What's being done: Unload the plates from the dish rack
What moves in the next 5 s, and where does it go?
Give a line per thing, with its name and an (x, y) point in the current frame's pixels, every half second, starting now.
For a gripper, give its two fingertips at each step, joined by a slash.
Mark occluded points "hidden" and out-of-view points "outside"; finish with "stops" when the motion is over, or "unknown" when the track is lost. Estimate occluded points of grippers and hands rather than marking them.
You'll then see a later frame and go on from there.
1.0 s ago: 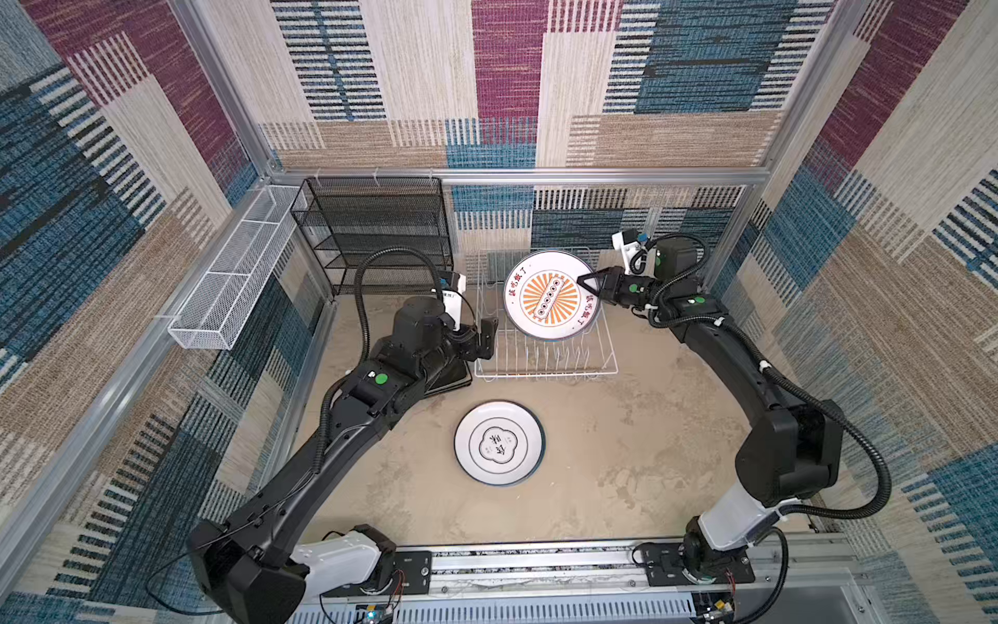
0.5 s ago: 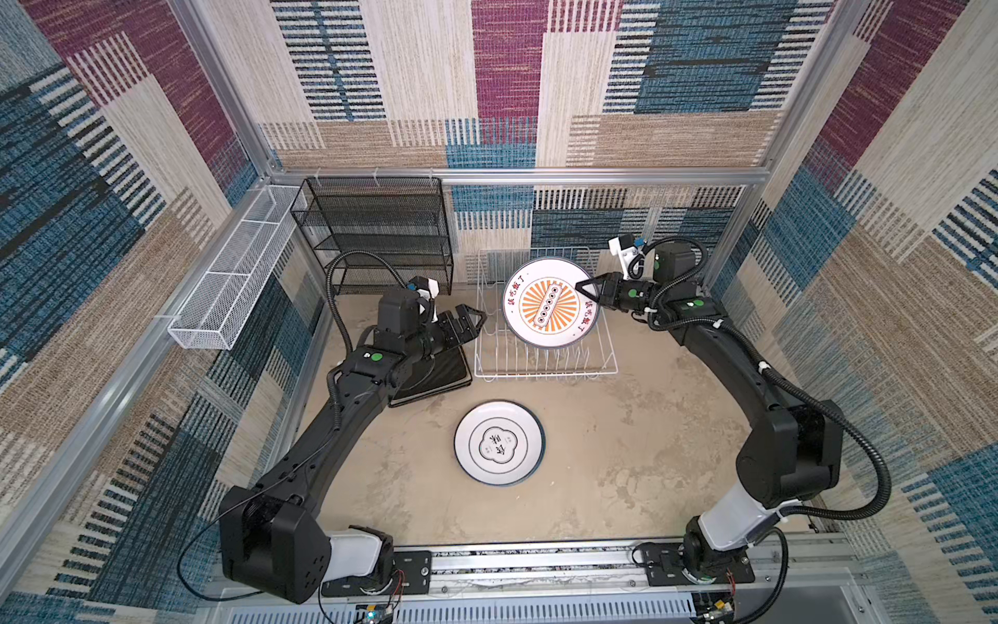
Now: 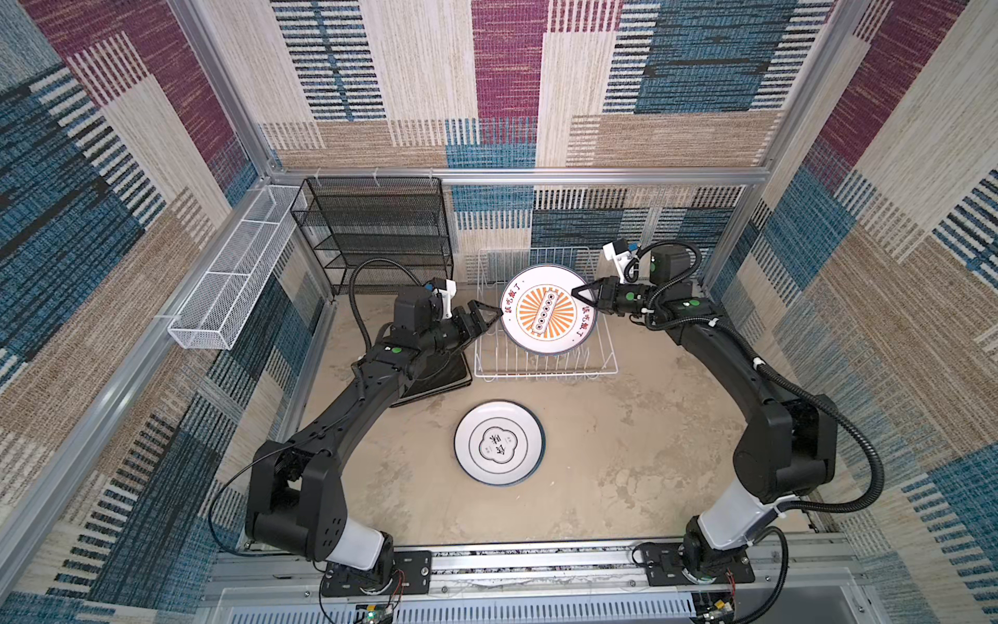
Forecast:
white plate with orange sunburst: (547, 309) (543, 311) (534, 314) (530, 315) (529, 318) (516, 337) (501, 386) (494, 423) (493, 437) stops
robot's left gripper: (482, 329)/(501, 312) (493, 322)/(507, 308) (501, 322)/(509, 312) (507, 321)/(509, 319) (506, 323)/(507, 321) (492, 339)/(494, 337) (474, 386)/(477, 385) (468, 425)/(471, 423) (469, 437)/(472, 435) (472, 436)/(475, 434) (458, 439)/(479, 427)
robot's right gripper: (573, 292)/(574, 293) (570, 295)/(571, 296) (556, 298)/(557, 299) (551, 299)/(552, 300) (553, 293)/(561, 297) (573, 295)/(600, 284) (581, 332)/(609, 301) (578, 354)/(602, 317) stops

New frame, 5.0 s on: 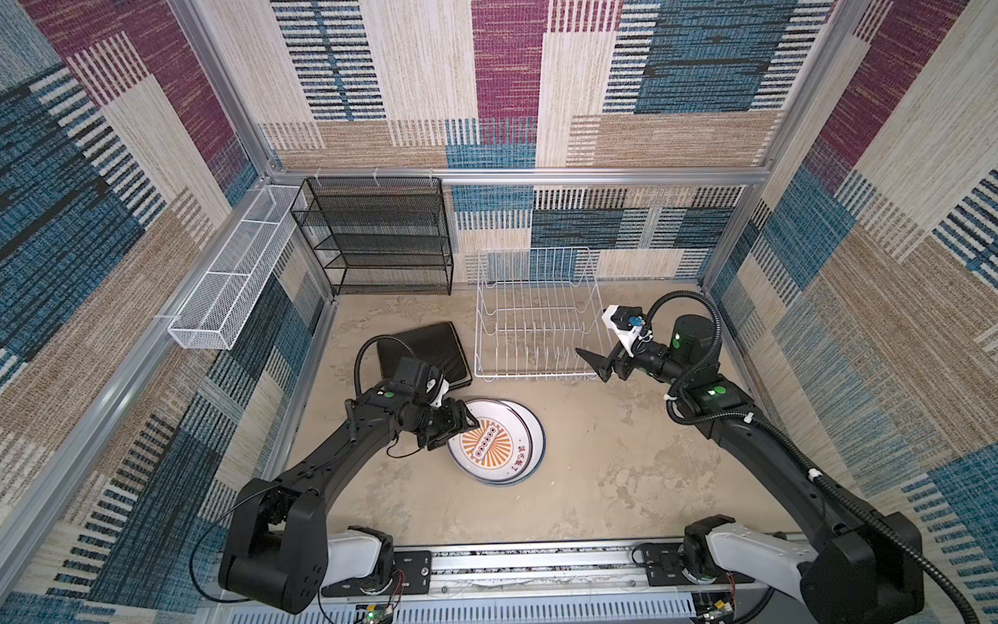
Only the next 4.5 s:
robot's left gripper: (457, 438)/(478, 426) (449, 440)/(473, 429) (456, 435)/(479, 424) (447, 431)/(475, 421) (414, 389)/(454, 381) (366, 384)/(411, 377) (362, 388)/(405, 380) (356, 392)/(397, 382) (365, 380)/(406, 375) (365, 378)/(404, 372)
robot's right gripper: (577, 349)/(603, 313) (577, 349)/(604, 313) (577, 350)/(603, 315) (577, 350)/(603, 315) (592, 336)/(628, 312) (652, 332)/(696, 334) (659, 361)/(701, 368) (650, 366)/(691, 370) stops

